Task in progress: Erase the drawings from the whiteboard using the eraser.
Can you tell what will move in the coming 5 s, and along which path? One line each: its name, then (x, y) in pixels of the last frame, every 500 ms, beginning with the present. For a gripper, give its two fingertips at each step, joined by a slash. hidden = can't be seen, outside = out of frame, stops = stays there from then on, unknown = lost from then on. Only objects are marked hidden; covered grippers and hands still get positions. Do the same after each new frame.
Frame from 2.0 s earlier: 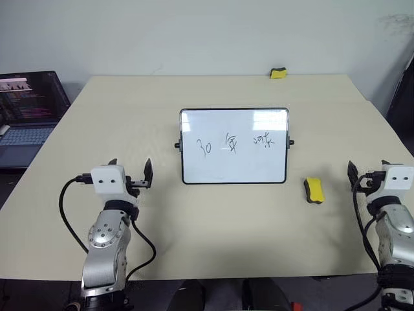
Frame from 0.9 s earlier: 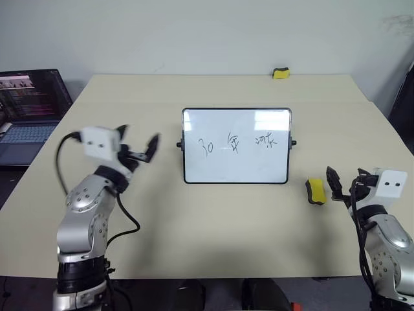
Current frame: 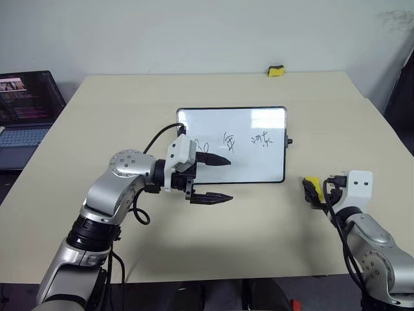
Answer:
yellow and black eraser: (314, 190) (314, 190) (315, 189) (319, 165) (289, 129) (263, 133) (253, 144) (256, 142) (255, 146) (259, 144) (258, 148)
left gripper: (232, 163)/(234, 198) (230, 168)/(232, 201) (230, 168)/(233, 201) (224, 157)/(234, 185) (217, 149)/(231, 174) (210, 146)/(225, 169) (197, 145)/(213, 166) (188, 144)/(206, 162) (188, 145)/(206, 163) stops
right gripper: (303, 179)/(332, 178) (302, 181)/(329, 179) (306, 181)/(322, 179) (310, 158)/(327, 158) (278, 122)/(296, 121) (254, 128)/(268, 126) (245, 143)/(258, 137) (249, 142)/(261, 136) (248, 144)/(260, 139) (251, 142)/(264, 137) (250, 146)/(263, 142)

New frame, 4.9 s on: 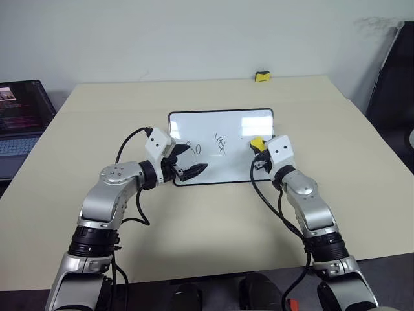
yellow and black eraser: (259, 147) (253, 152) (265, 145) (263, 146) (253, 139) (253, 138) (252, 139) (255, 144) (257, 161) (243, 141) (232, 129)
left gripper: (191, 146)/(208, 164) (192, 146)/(209, 165) (192, 148)/(209, 166) (192, 149)/(209, 167) (192, 149)/(210, 168) (193, 149)/(210, 167) (192, 149)/(210, 167) (190, 149)/(209, 168) (181, 153)/(201, 169) (176, 155)/(197, 171) (173, 157)/(194, 172)
right gripper: (251, 145)/(265, 141) (244, 151)/(257, 146) (256, 143)/(270, 139) (253, 144)/(268, 140) (243, 137)/(258, 133) (243, 136)/(258, 132) (243, 138)/(257, 133) (245, 142)/(259, 137) (243, 158)/(258, 151) (231, 138)/(245, 131) (221, 126)/(233, 119)

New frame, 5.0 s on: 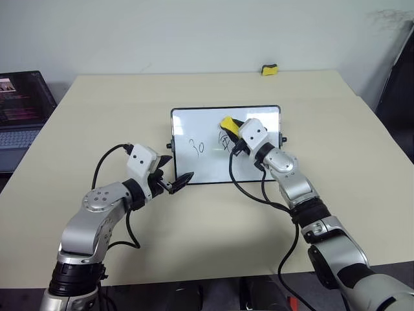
yellow and black eraser: (232, 129) (230, 142) (228, 154) (222, 149) (219, 136) (219, 130) (224, 153) (227, 152) (229, 151) (231, 156) (232, 171)
right gripper: (221, 126)/(233, 119) (219, 140)/(230, 132) (217, 154)/(227, 145) (211, 150)/(221, 140) (207, 137)/(217, 126) (208, 132)/(218, 121) (213, 154)/(221, 144) (216, 153)/(226, 143) (218, 152)/(227, 142) (220, 158)/(228, 147) (220, 174)/(228, 163)

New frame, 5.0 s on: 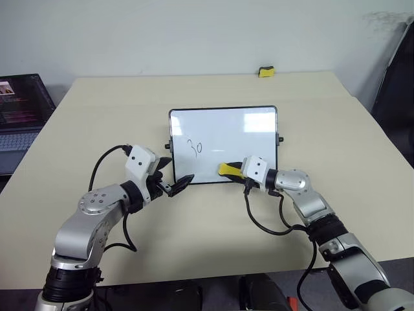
yellow and black eraser: (232, 171) (239, 168) (221, 147) (211, 128) (220, 137) (197, 133) (202, 159) (193, 133) (192, 144) (196, 132) (194, 147)
left gripper: (173, 159)/(195, 174) (166, 159)/(190, 173) (157, 159)/(181, 172) (148, 158)/(173, 169) (138, 156)/(165, 166) (140, 157)/(167, 167) (141, 156)/(168, 167) (142, 157)/(168, 167) stops
right gripper: (220, 174)/(228, 163) (224, 169)/(235, 159) (210, 149)/(220, 139) (200, 130)/(209, 119) (208, 139)/(218, 128) (188, 135)/(196, 125) (193, 163)/(199, 152) (184, 136)/(192, 125) (183, 148)/(191, 136) (187, 134)/(196, 123) (184, 150)/(193, 138)

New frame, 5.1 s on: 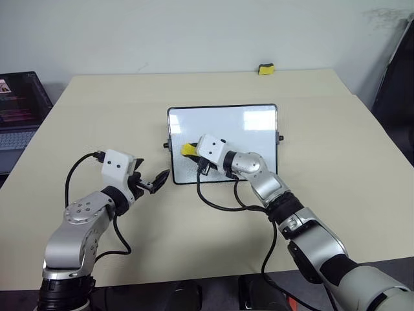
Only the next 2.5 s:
yellow and black eraser: (193, 152) (235, 146) (294, 178) (310, 185) stops
left gripper: (144, 159)/(170, 170) (167, 152)/(188, 171) (212, 161)/(218, 192) (247, 178)/(244, 213) (251, 174)/(250, 208) (226, 149)/(237, 178)
right gripper: (183, 155)/(192, 143) (220, 146)/(233, 137) (283, 172)/(298, 170) (301, 177)/(317, 174) (300, 178)/(322, 174) (285, 161)/(313, 159)

